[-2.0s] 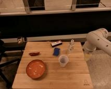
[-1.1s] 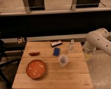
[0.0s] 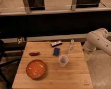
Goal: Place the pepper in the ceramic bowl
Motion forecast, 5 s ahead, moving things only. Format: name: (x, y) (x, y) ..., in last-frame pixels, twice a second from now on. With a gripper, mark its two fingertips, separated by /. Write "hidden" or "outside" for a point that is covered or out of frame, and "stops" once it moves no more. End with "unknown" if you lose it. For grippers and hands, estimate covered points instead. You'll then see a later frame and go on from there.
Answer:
robot's right gripper: (86, 64)/(82, 52) (83, 63)/(79, 51) (76, 61)/(71, 49) (69, 60)/(63, 48) (64, 59)/(57, 48) (60, 58)/(53, 48) (54, 57)/(47, 47) (52, 56)/(44, 46) (50, 55)/(42, 46) (48, 55)/(40, 46) (48, 55)/(40, 46)

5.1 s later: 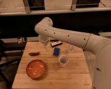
robot's right gripper: (48, 55)/(40, 46) (48, 55)/(40, 46) (47, 54)/(38, 45) (45, 54)/(36, 45) (42, 54)/(34, 45) (39, 54)/(31, 46) (38, 55)/(30, 46) (35, 56)/(28, 48) (35, 57)/(28, 50) (34, 59)/(27, 51) (35, 59)/(28, 52)

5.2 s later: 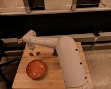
robot's right gripper: (35, 60)/(29, 52) (35, 61)/(29, 53) (35, 61)/(30, 54) stops

